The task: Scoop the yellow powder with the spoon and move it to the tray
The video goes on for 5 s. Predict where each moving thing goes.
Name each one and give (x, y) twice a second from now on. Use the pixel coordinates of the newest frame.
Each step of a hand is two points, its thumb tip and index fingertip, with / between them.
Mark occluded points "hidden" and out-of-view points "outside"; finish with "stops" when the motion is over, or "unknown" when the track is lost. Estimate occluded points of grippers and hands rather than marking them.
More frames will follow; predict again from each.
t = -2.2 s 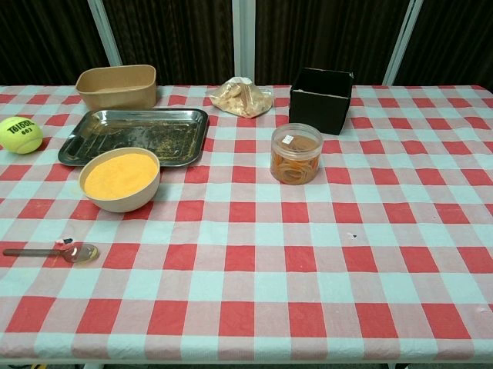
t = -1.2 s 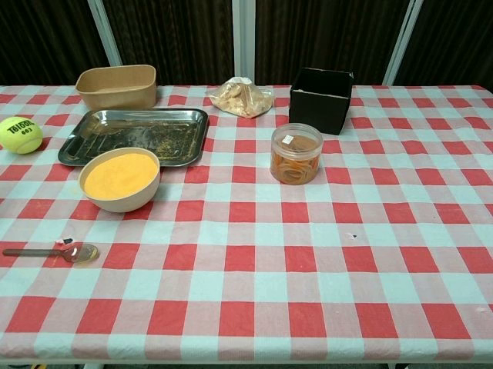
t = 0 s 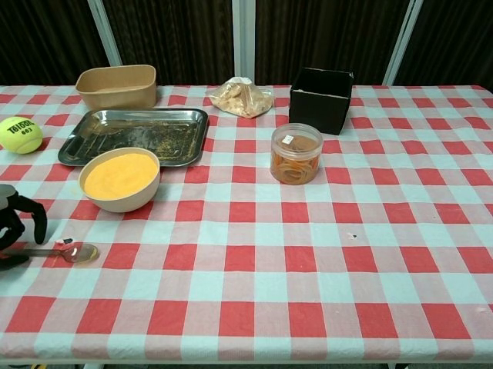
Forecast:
translucent plastic spoon: (57, 252) (57, 252) (46, 216) (46, 176) (94, 159) (100, 170) (102, 171) (101, 170) (101, 170) (101, 170) (95, 158)
left robot hand: (27, 258)/(39, 242) (32, 258)/(38, 247) (20, 218)/(26, 208) (19, 173)/(26, 164) (68, 154)/(78, 144) (78, 162)/(98, 145) (84, 164)/(99, 157) (82, 163)/(92, 157) (82, 164)/(88, 157) (82, 165)/(86, 158) (75, 145)/(79, 137)

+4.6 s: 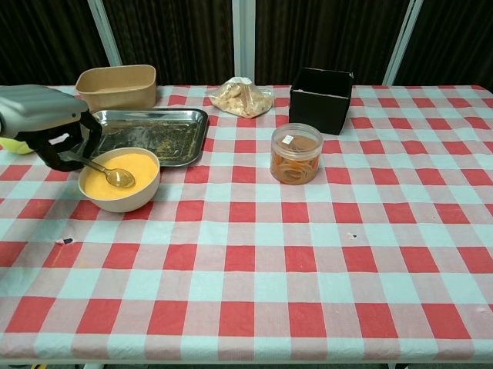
translucent plastic spoon: (102, 170) (93, 155) (99, 153) (105, 154) (109, 160) (106, 152) (107, 155) (113, 174) (106, 162) (104, 147) (107, 139)
left robot hand: (82, 165)/(85, 158) (73, 141)/(78, 132) (76, 136)/(83, 127) (81, 137)/(91, 128) (88, 147)/(96, 140) (84, 137)/(89, 129) (84, 135)/(92, 127) (94, 163)/(100, 155) (81, 149)/(86, 141) (77, 130)/(82, 123) (83, 116)/(90, 108)

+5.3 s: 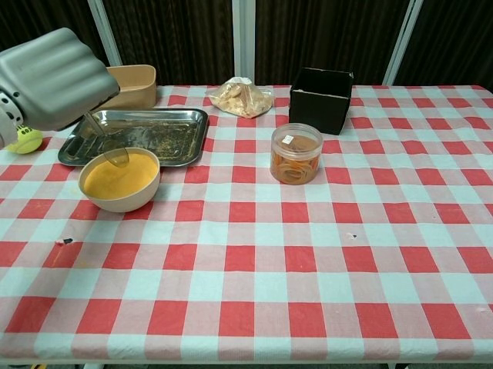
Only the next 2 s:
translucent plastic spoon: (108, 141) (117, 134) (138, 122) (144, 138) (144, 138)
left robot hand: (83, 118)/(92, 109) (91, 115)/(97, 107) (113, 116)/(115, 107) (111, 113)/(117, 101) (79, 94)/(89, 69)

